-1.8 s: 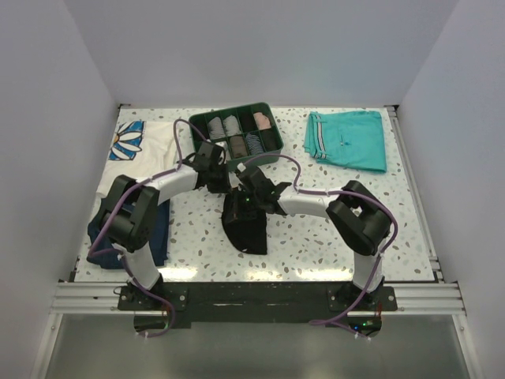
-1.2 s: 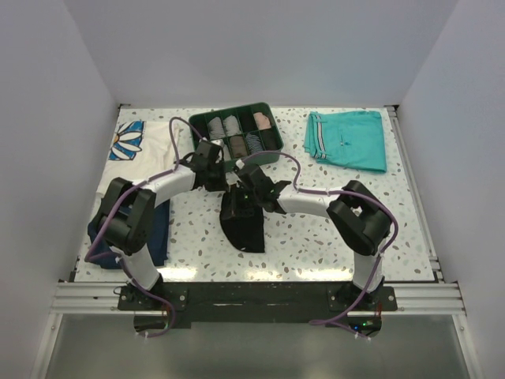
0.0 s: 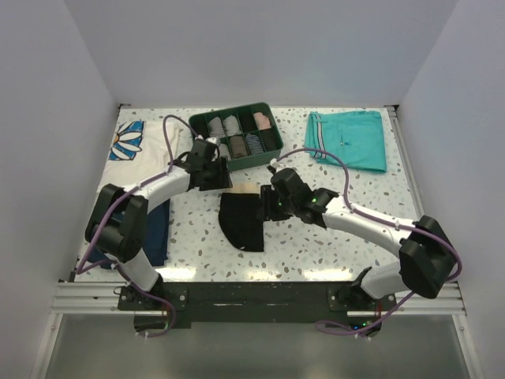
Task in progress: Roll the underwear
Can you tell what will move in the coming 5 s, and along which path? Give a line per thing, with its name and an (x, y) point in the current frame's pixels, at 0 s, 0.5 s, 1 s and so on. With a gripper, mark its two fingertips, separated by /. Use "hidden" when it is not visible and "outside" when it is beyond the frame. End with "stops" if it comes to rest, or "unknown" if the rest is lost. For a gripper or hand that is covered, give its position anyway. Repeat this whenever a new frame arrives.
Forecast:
black underwear with beige waistband: (242, 218) (242, 218) (242, 218) (244, 217) (246, 216) (248, 215) (249, 214) stops
robot's left gripper: (217, 187)/(231, 185) (221, 191)/(234, 189) (224, 192)/(229, 191) stops
robot's right gripper: (257, 215)/(266, 214) (259, 221)/(265, 221) (262, 213)/(263, 213) (247, 193)/(247, 193) (252, 198)/(252, 198) (252, 194)/(252, 194) (244, 180)/(244, 180) (248, 186)/(248, 186) (250, 178)/(250, 178) (252, 187)/(252, 187) (251, 194)/(251, 194)

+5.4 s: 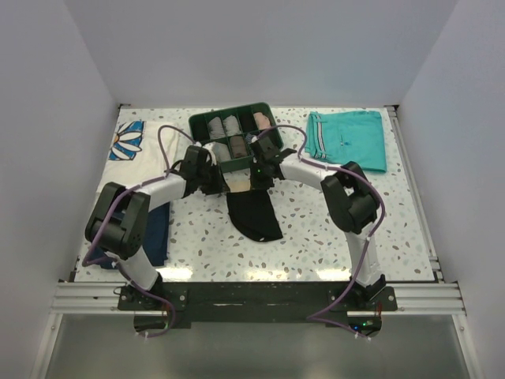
black underwear with beige waistband: (252, 211) (253, 224) (253, 235) stops
robot's left gripper: (227, 190)/(229, 189) (224, 202)/(226, 201) (220, 203)/(222, 202) (217, 206)/(226, 204) (221, 214)/(231, 211) (229, 211)/(233, 209) stops
robot's right gripper: (253, 192)/(253, 192) (250, 205)/(250, 205) (252, 212)/(253, 212) (247, 202)/(248, 201) (250, 206)/(251, 206) (251, 206)/(251, 206) (262, 235)/(262, 235) (265, 253)/(265, 253) (262, 263)/(262, 263) (266, 254)/(266, 254) (273, 268)/(273, 268)

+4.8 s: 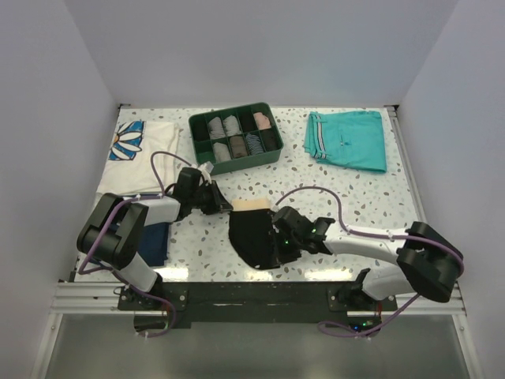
robot's left gripper: (231, 208)/(232, 207) (231, 206)/(232, 205) (231, 206)/(232, 205) (231, 203)/(232, 203) (230, 204)/(231, 203) (221, 202)/(237, 197) (231, 199)/(241, 195) (236, 201)/(238, 200) stops
robot's right gripper: (271, 264)/(271, 264) (273, 266)/(273, 266) (270, 226)/(270, 226) (249, 199)/(249, 199) (248, 207)/(248, 207) (241, 194)/(263, 189) (235, 227)/(253, 220) (230, 230)/(243, 225) (223, 236)/(234, 230) (230, 237)/(239, 231) (232, 239)/(239, 234)

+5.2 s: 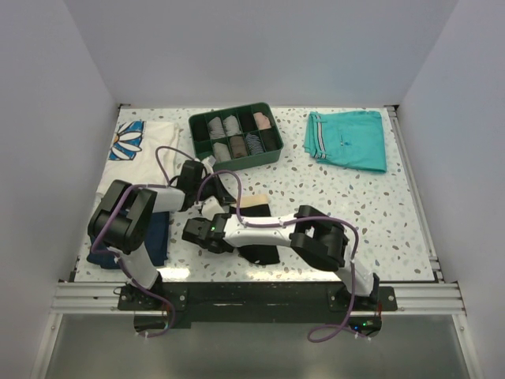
robot's left gripper: (235, 201)/(235, 201) (227, 207)/(228, 207) (219, 207)/(220, 207) (225, 201)/(226, 200) (230, 197)/(231, 196) (241, 195)/(242, 194) (241, 192)/(242, 191) (241, 191)/(242, 191) (243, 191)/(244, 191) (244, 187)/(245, 187) (249, 186)/(250, 186)
robot's right gripper: (234, 238)/(237, 236) (236, 242)/(236, 242) (239, 241)/(239, 241) (241, 237)/(241, 237) (245, 233)/(246, 233) (244, 232)/(248, 233) (262, 209)/(262, 209) (262, 214)/(262, 214) (257, 207)/(257, 207) (258, 202)/(258, 202) (256, 201)/(256, 201)

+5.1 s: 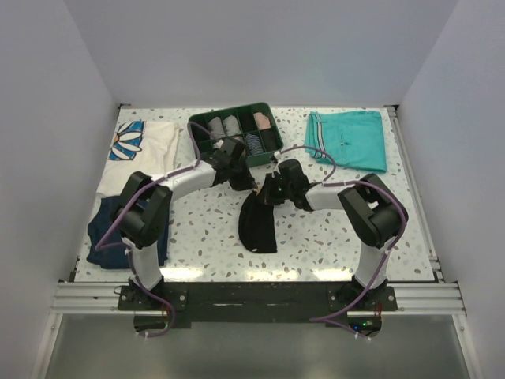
robot's left gripper: (255, 187)/(256, 187) (259, 187)/(260, 186) (260, 188)/(261, 187) (262, 187)/(263, 187) (269, 185)/(270, 184) (268, 184)/(269, 184) (268, 183)/(269, 182) (275, 182)/(276, 182) (277, 186)/(278, 186) (277, 187)/(278, 186) (280, 189)/(281, 188)
robot's right gripper: (256, 201)/(256, 201) (260, 203)/(262, 203) (277, 196)/(277, 196) (285, 206)/(285, 206) (284, 204)/(284, 204) (286, 196)/(286, 196) (277, 203)/(277, 203) (272, 200)/(272, 200) (272, 200)/(273, 200) (294, 197)/(296, 198) (299, 211)/(299, 211)

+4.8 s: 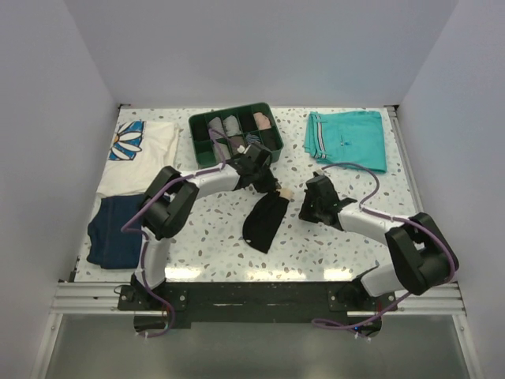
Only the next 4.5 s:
robot's left gripper: (279, 187)/(280, 187) (280, 191)/(281, 191) (278, 193)/(284, 193) (288, 194)/(296, 195) (283, 190)/(291, 191) (231, 183)/(248, 183) (243, 198)/(257, 200) (244, 201)/(257, 204) (248, 208)/(250, 208) (253, 199)/(254, 199)
robot's right gripper: (300, 214)/(300, 214) (300, 210)/(300, 210) (301, 209)/(301, 209) (311, 209)/(312, 209) (310, 206)/(314, 208) (300, 205)/(306, 208) (295, 210)/(302, 213) (292, 207)/(299, 210) (291, 208)/(298, 211) (286, 209)/(287, 210)

